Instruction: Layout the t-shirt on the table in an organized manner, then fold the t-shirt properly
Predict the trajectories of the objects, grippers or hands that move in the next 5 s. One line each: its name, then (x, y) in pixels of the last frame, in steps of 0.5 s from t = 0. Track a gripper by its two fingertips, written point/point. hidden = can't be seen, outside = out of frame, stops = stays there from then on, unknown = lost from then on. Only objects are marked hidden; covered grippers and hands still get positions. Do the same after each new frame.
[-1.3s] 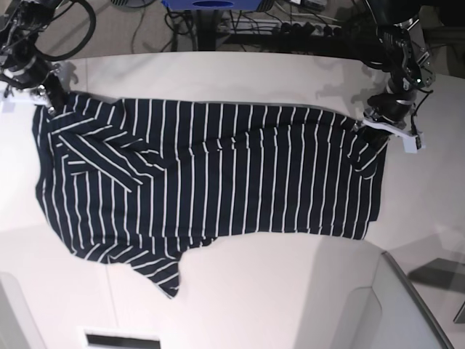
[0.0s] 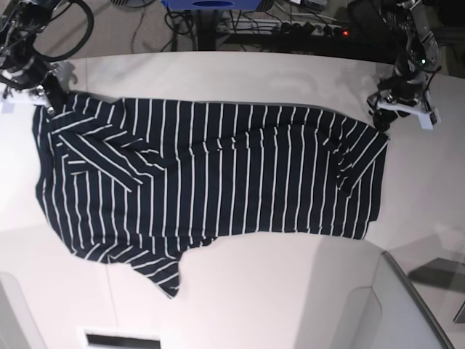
navy striped t-shirt: (199, 177) (199, 180) (199, 184) (200, 186) (207, 185) (215, 176) (218, 157) (218, 154) (219, 161) (220, 196) (221, 232)
robot's left gripper: (398, 114)/(378, 127) (378, 134)/(358, 146) (373, 137)/(373, 138) (395, 165)/(394, 166) (420, 187)/(419, 188) (412, 136)/(411, 137) (401, 96)/(400, 97) (401, 89)/(400, 90) (409, 109)/(408, 109) (407, 199)/(405, 199) (379, 261)/(378, 261)
robot's right gripper: (59, 107)/(59, 106) (59, 107)/(58, 106) (57, 109)/(56, 108) (25, 162)/(25, 161) (24, 203)/(23, 202) (37, 142)/(37, 141) (48, 109)/(47, 108) (50, 105)/(49, 104) (46, 114)/(45, 113) (34, 219)/(34, 218) (34, 273)/(33, 273)

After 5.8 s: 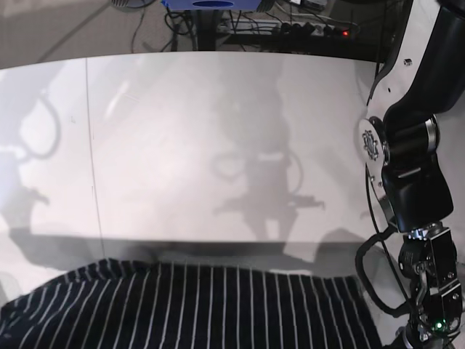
navy striped t-shirt: (196, 320) (175, 307) (193, 239) (209, 194) (215, 175) (219, 167) stops
robot's left gripper: outside (379, 345)/(378, 345) (363, 220)/(362, 220) (385, 151)/(384, 151) (390, 130)/(389, 130) (391, 117)/(390, 117) (444, 104)/(416, 110) outside/(456, 109) (455, 104)/(455, 104) (451, 97)/(451, 97) (452, 98)/(451, 98)
robot's right gripper: outside outside (20, 210)/(19, 209) (47, 125)/(46, 124) (54, 91)/(53, 90) (64, 83)/(60, 77) (53, 86)/(45, 77) (68, 119)/(56, 114) (75, 123)/(62, 119) (68, 115)/(55, 111) (72, 119)/(59, 114)

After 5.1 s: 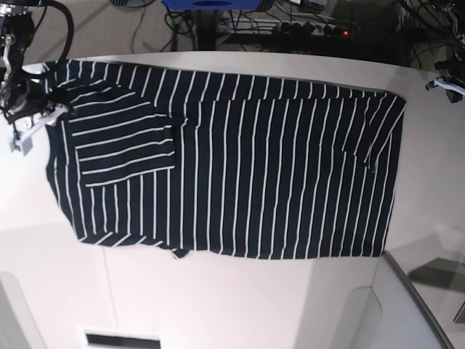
robot's right gripper: (70, 119)/(57, 115) (69, 113)/(56, 108) (75, 112)/(64, 108) (74, 126)/(74, 126) (87, 145)/(86, 145) (95, 144)/(85, 142) (88, 190)/(74, 186) (89, 177)/(76, 172) (95, 180)/(82, 175) (92, 177)/(92, 177) (97, 186)/(88, 182)

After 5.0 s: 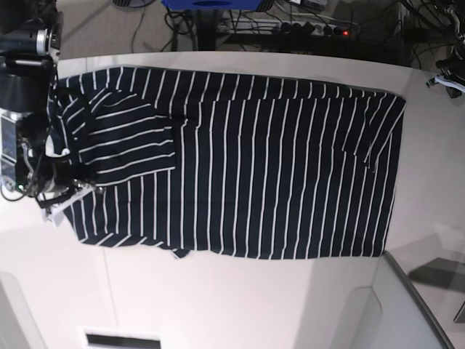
robot's left gripper: (452, 93)/(451, 93) (452, 93)/(451, 93) (451, 92)/(451, 92) (452, 92)/(451, 92) (451, 92)/(451, 93) (446, 84)/(446, 84) (406, 79)/(405, 79) (415, 75)/(395, 77) (415, 77)/(395, 80) (408, 88)/(389, 93) (411, 87)/(396, 96)
robot's right gripper: (97, 186)/(88, 182) (93, 180)/(92, 180) (109, 197)/(108, 197) (149, 211)/(149, 211) (153, 201)/(143, 199) (77, 173)/(70, 166) (65, 119)/(59, 106) (68, 104)/(64, 87) (60, 110)/(57, 97) (68, 100)/(67, 100) (63, 100)/(63, 99)

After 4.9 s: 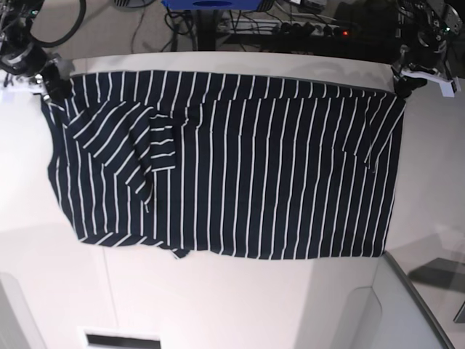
navy striped t-shirt: (221, 165) (221, 165) (221, 165) (237, 158) (235, 175) (232, 164) (230, 147) (229, 145) stops
robot's left gripper: (412, 84)/(397, 93) (405, 95)/(391, 105) (383, 108)/(382, 109) (408, 89)/(407, 90) (425, 138)/(424, 138) (417, 109)/(416, 110) (399, 84)/(398, 84) (399, 82)/(398, 82) (440, 62)/(418, 80) (406, 137)/(406, 137) (384, 139)/(384, 139)
robot's right gripper: (63, 100)/(63, 99) (64, 100)/(63, 99) (64, 104)/(64, 103) (64, 117)/(63, 116) (33, 166)/(32, 165) (30, 137)/(30, 136) (45, 111)/(44, 110) (45, 105)/(45, 103) (26, 103)/(24, 91) (55, 159)/(53, 158) (78, 172)/(78, 171)

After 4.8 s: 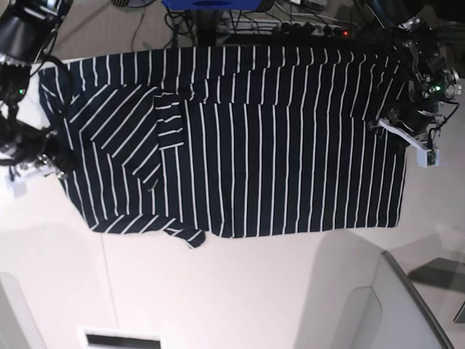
navy striped t-shirt: (228, 142) (228, 142) (217, 144) (213, 144) (211, 147) stops
robot's left gripper: (392, 148)/(392, 148) (377, 144)/(377, 144) (354, 158)/(354, 158) (362, 168)/(362, 168) (359, 172)/(359, 172) (350, 185)/(350, 185) (354, 183)/(354, 183) (406, 182)/(406, 182) (420, 141)/(420, 141) (421, 137)/(421, 137) (420, 137)/(420, 137)
robot's right gripper: (77, 171)/(77, 171) (70, 161)/(70, 160) (56, 158)/(55, 158) (51, 155)/(51, 155) (51, 155)/(51, 155) (51, 154)/(51, 154) (49, 152)/(49, 152) (40, 236)/(23, 215) (70, 221)/(48, 203) (86, 221)/(60, 210) (71, 218)/(70, 218)

